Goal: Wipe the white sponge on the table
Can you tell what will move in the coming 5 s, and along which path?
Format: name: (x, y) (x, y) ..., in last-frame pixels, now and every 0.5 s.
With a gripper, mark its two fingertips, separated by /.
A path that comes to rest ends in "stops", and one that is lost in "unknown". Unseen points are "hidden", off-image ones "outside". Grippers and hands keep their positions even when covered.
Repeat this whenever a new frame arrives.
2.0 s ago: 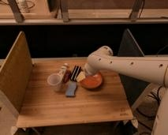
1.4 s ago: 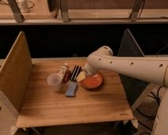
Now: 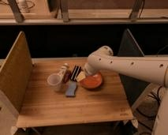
robot's right gripper: (78, 80)/(92, 71) (75, 74)/(91, 73) (75, 74)/(91, 74) (73, 78)/(89, 80) (73, 81)/(89, 82) (69, 81)/(86, 81) (66, 85)/(82, 83) (66, 89)/(82, 84) (62, 87)/(78, 82) (58, 90)/(74, 84) (59, 93)/(74, 88)

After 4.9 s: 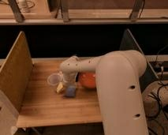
blue-gray sponge: (71, 90) (70, 90) (68, 92) (66, 94) (67, 96) (74, 92) (71, 86) (64, 88) (66, 96) (71, 98) (75, 92)
clear plastic cup: (55, 82) (55, 82) (55, 82) (54, 83) (54, 83) (54, 83) (54, 83) (53, 83) (50, 86) stops
small white bottle: (62, 71) (62, 71) (62, 71) (62, 72) (62, 72) (62, 72) (62, 72) (61, 72) stops
robot's right gripper: (58, 93)/(74, 87) (61, 93)/(75, 89) (66, 92)/(72, 90) (67, 92)/(68, 91) (68, 94)/(69, 94) (76, 90)/(77, 90) (73, 83)/(74, 83) (65, 85)/(66, 84) (66, 93)/(67, 92) (72, 95)/(73, 94) (77, 89)/(78, 89)

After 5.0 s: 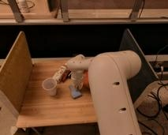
blue-gray sponge: (75, 92) (70, 88) (65, 91) (65, 96) (69, 98) (74, 94) (70, 89) (65, 89) (62, 93) (67, 97) (70, 90)
robot's right gripper: (77, 89)/(78, 89) (73, 84)/(74, 83) (66, 88)/(67, 88) (65, 94)/(66, 93) (71, 98)/(72, 97) (76, 91)/(77, 91) (73, 85)/(74, 85) (67, 86)/(68, 86) (64, 89)/(65, 89) (69, 94)/(70, 94) (74, 89)/(75, 89)

